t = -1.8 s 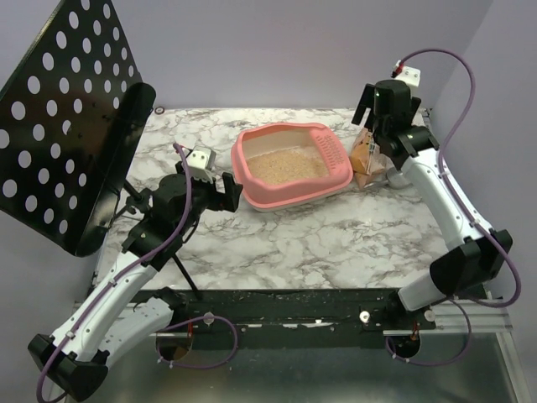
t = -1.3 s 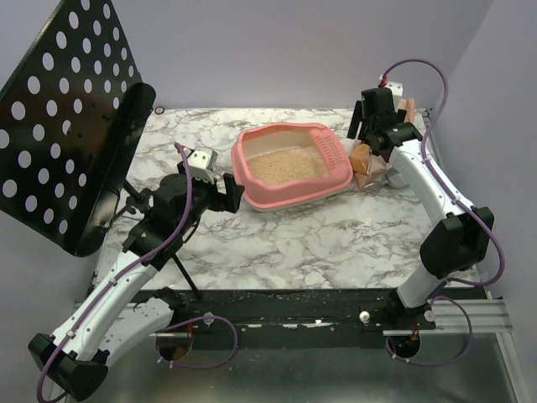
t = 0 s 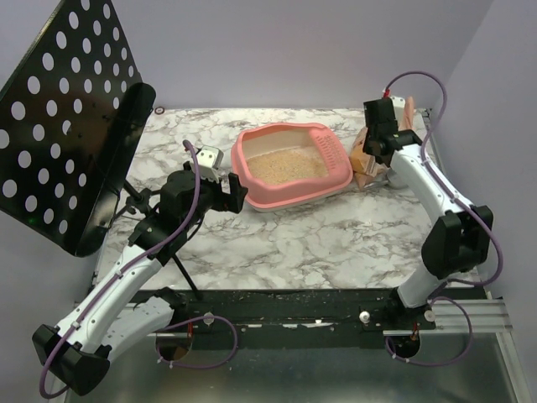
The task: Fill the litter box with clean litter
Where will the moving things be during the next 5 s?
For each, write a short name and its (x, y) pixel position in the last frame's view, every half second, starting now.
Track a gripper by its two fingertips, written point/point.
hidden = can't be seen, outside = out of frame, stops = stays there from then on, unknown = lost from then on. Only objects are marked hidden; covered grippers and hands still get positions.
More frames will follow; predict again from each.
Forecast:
long beige bag clip: (373, 154) (367, 186) (353, 228) (343, 238) stops
robot's left gripper: (219, 180)/(246, 188) (219, 179)/(246, 188) (217, 179)/(245, 187) (219, 179)/(246, 188) (219, 180)/(247, 188) (219, 180)/(247, 188) (220, 180)/(247, 188) (223, 181)/(250, 191) (227, 183)/(253, 193) stops
robot's right gripper: (378, 148)/(378, 148) (372, 179)/(372, 179) (358, 228)/(358, 228) (346, 220)/(362, 226) (365, 152)/(386, 162) (391, 142)/(411, 155) (390, 146)/(408, 161) (393, 136)/(409, 153) (391, 136)/(402, 153) (391, 131)/(400, 143) (393, 125)/(393, 125)

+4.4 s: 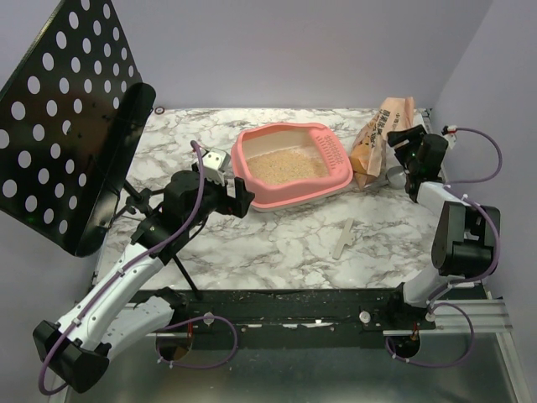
tan cat litter bag: (380, 141) (378, 139) (382, 129) (387, 119) (375, 109) (355, 150) (328, 220) (300, 207) (294, 215) (289, 224) (287, 225)
robot's left gripper: (227, 183)/(254, 193) (228, 184)/(254, 194) (227, 185)/(253, 196) (226, 185)/(252, 196) (225, 184)/(252, 196) (219, 181)/(246, 196) (233, 187)/(252, 215) (239, 192)/(255, 222) (240, 191)/(257, 219) (254, 189)/(269, 218) (265, 191)/(275, 220)
robot's right gripper: (391, 133)/(400, 147) (391, 128)/(393, 131) (394, 112)/(394, 112) (396, 93)/(396, 93) (382, 73)/(382, 73) (368, 117)/(368, 117) (327, 188)/(327, 188) (297, 193)/(297, 193) (276, 206)/(276, 206) (280, 212)/(280, 198) (294, 207)/(301, 192)

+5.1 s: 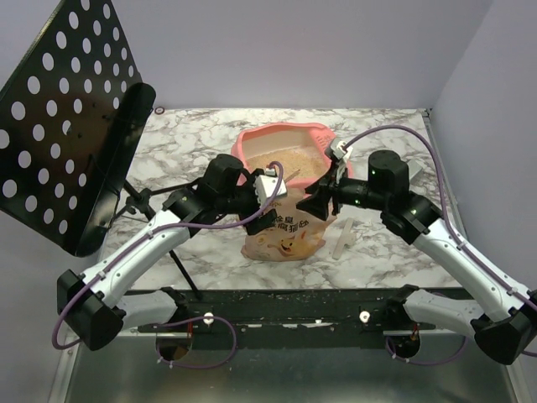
tan cat litter bag: (287, 225) (287, 235) (288, 235) (291, 238) (293, 242) (293, 246) (292, 247) (289, 247) (285, 247) (282, 245) (287, 242)
robot's left gripper: (268, 198)/(275, 223) (264, 229)/(264, 229) (259, 219)/(259, 219) (265, 220)/(265, 220) (265, 229)/(265, 229) (263, 233)/(263, 233) (265, 232)/(265, 232) (265, 233)/(265, 233) (266, 234)/(266, 234) (264, 233)/(264, 233) (261, 230)/(261, 230)
robot's right gripper: (296, 205)/(304, 191) (310, 208)/(314, 204) (307, 208)/(307, 208) (306, 196)/(306, 196) (308, 214)/(308, 214) (307, 226)/(307, 226) (304, 234)/(304, 234) (299, 248)/(299, 248) (294, 252)/(294, 251) (292, 254)/(290, 226) (311, 196)/(330, 171)

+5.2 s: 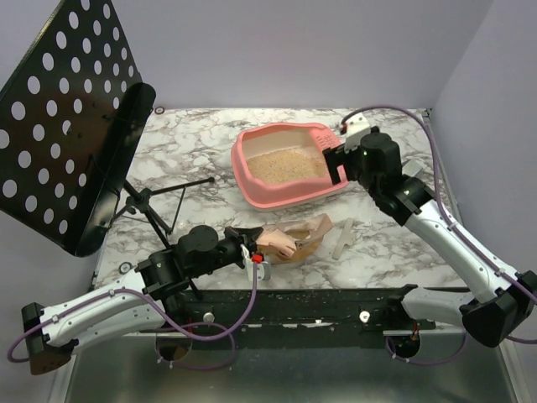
tan cat litter bag: (290, 240) (291, 240) (291, 241) (291, 241) (294, 243) (291, 244) (289, 242) (286, 244) (280, 250) stops
robot's left gripper: (263, 231)/(263, 231) (269, 232)/(269, 232) (268, 232)/(268, 232) (269, 232)/(269, 232) (268, 233)/(268, 233) (265, 222)/(265, 222) (260, 214)/(260, 214) (260, 221)/(260, 221) (252, 235)/(252, 235) (250, 243)/(250, 243) (250, 243)/(250, 243)
robot's right gripper: (332, 162)/(361, 149) (314, 184)/(336, 171) (304, 223)/(316, 214) (308, 230)/(312, 227) (322, 225)/(322, 225) (314, 232)/(314, 232) (330, 226)/(330, 226) (314, 200)/(334, 185) (314, 220)/(327, 204) (305, 241)/(312, 227) (299, 252)/(304, 238)

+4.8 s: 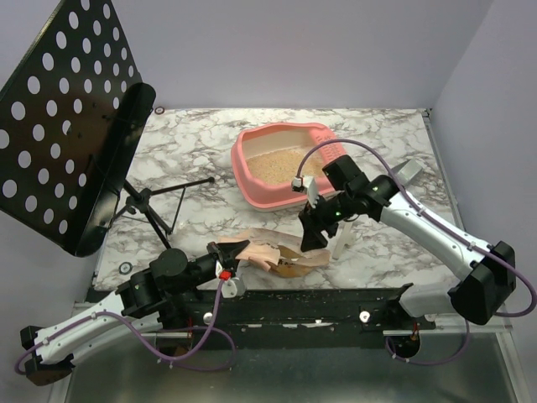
tan cat litter bag: (278, 253) (278, 253) (278, 251) (276, 237) (271, 228) (272, 225) (272, 224) (274, 218) stops
silver metal scoop: (400, 177) (400, 177) (400, 177) (400, 177) (400, 177) (400, 177) (400, 177) (400, 177) (400, 177) (400, 177) (380, 135)
robot's left gripper: (250, 243)/(250, 243) (251, 243)/(251, 243) (254, 237)/(254, 237) (250, 214)/(250, 214) (248, 219)/(248, 219) (247, 220)/(247, 220) (249, 216)/(250, 217) (253, 205)/(256, 219) (258, 187)/(265, 206) (262, 183)/(269, 201) (254, 171)/(266, 189)
robot's right gripper: (301, 249)/(307, 235) (298, 258)/(302, 245) (305, 235)/(305, 235) (300, 202)/(300, 202) (295, 197)/(295, 197) (329, 157)/(354, 152) (376, 160)/(397, 172) (377, 178)/(395, 192) (374, 188)/(389, 200) (382, 194)/(382, 194) (381, 168)/(383, 169)

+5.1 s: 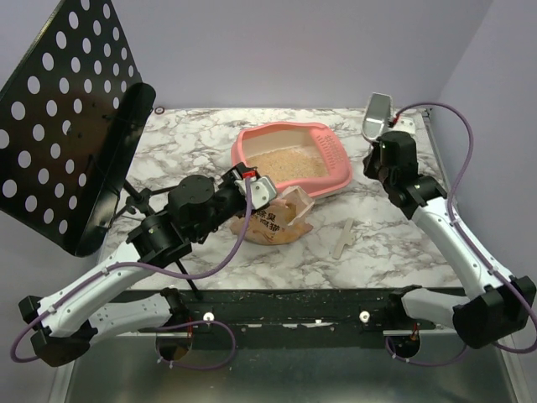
silver metal scoop: (375, 126) (309, 164) (311, 176) (300, 189) (294, 192) (287, 191) (272, 186) (261, 171) (264, 171) (267, 170) (269, 169)
robot's left gripper: (257, 169)/(268, 186) (249, 163)/(263, 178) (241, 176)/(257, 188) (247, 168)/(263, 177) (257, 169)/(270, 177) (264, 178)/(264, 178) (247, 181)/(247, 181) (233, 164)/(233, 164) (238, 165)/(238, 165) (240, 163)/(240, 163) (244, 161)/(244, 161)
robot's right gripper: (370, 160)/(373, 161) (334, 196)/(337, 194) (344, 207)/(346, 204) (338, 213)/(339, 210) (331, 213)/(333, 210) (324, 212)/(326, 208) (307, 180)/(330, 158) (317, 140)/(340, 132) (316, 168)/(322, 155) (314, 174)/(311, 161) (311, 177)/(307, 165)

